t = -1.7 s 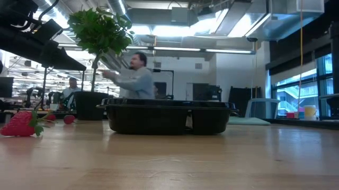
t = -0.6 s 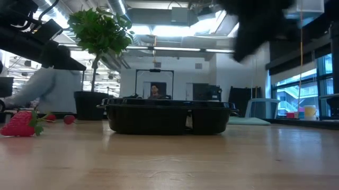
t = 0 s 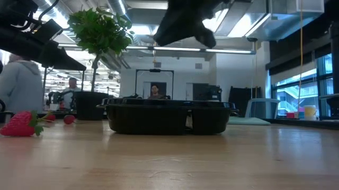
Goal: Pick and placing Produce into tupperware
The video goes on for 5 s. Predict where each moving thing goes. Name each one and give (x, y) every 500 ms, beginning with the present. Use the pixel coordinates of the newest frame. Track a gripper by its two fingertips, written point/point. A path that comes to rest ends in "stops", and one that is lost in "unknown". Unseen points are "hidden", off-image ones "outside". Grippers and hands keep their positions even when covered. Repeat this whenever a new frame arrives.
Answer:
robot's right gripper: (155, 39)/(158, 43) (141, 73)/(144, 76) (149, 94)/(152, 94) (150, 101)/(154, 101) (148, 101)/(156, 102) (159, 99)/(172, 100) (236, 26)/(239, 33) (327, 41)/(328, 43) outside outside outside

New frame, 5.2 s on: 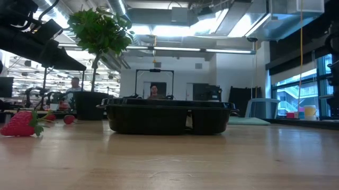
robot's right gripper: outside outside outside outside outside outside (252, 43)/(255, 48) (167, 30)/(170, 35) (147, 83)/(150, 85) (151, 101)/(155, 102) (148, 100)/(157, 103)

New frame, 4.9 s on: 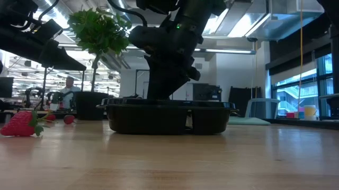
robot's left gripper: (84, 69)/(85, 69) (84, 69)/(85, 69) (85, 69)/(86, 69) (85, 69)/(86, 69) (85, 69)/(86, 69) (87, 67)/(86, 66) (90, 45)/(82, 39) (95, 43)/(81, 38) (71, 61)/(43, 53) (39, 100)/(20, 94) (27, 124)/(13, 128)
robot's right gripper: (149, 101)/(156, 103) (141, 61)/(153, 68) (197, 20)/(202, 29) (226, 45)/(227, 52) (236, 47)/(235, 56) (234, 39)/(232, 47) (234, 40)/(232, 48) (234, 40)/(232, 47) (237, 50)/(234, 56) (242, 64)/(239, 68) (242, 64)/(239, 68)

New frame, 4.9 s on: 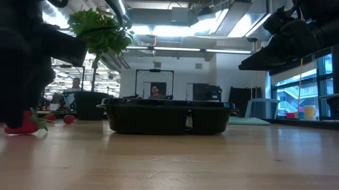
red strawberry: (25, 122) (26, 123) (26, 123) (35, 111) (61, 80) (144, 65) (154, 70) (150, 85) (144, 93) (145, 94) hidden
robot's left gripper: (28, 123)/(14, 127) (32, 129)/(18, 135) (27, 132)/(14, 137) (26, 131)/(15, 135) (62, 89)/(55, 89) (144, 70)/(141, 69) (154, 75)/(152, 74) (151, 90)/(149, 90) (144, 99)/(143, 99) stops

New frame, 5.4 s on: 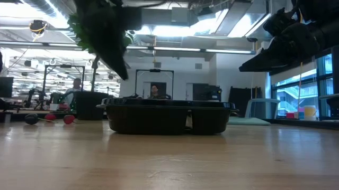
dark cherry: (32, 119) (32, 119) (32, 119) (32, 119) (32, 119) (31, 119) (31, 119) (63, 104) (132, 73) (187, 58) (205, 73)
robot's left gripper: (125, 79)/(124, 77) (89, 66)/(89, 63) (63, 89)/(65, 91) (45, 100)/(45, 105) (31, 119)/(30, 124) (29, 120)/(28, 124) (27, 120)/(27, 123) (52, 109)/(50, 110) (138, 79)/(137, 76) (194, 46)/(193, 41) (207, 92)/(208, 91)

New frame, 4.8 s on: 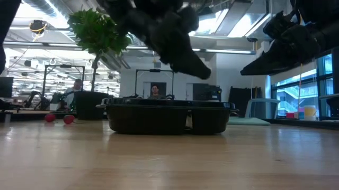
robot's left gripper: (206, 77)/(206, 74) (204, 111)/(204, 110) (204, 112)/(205, 111) (202, 111)/(203, 110) (143, 64)/(140, 57) (79, 54)/(75, 45) (11, 70)/(7, 67) outside outside outside outside

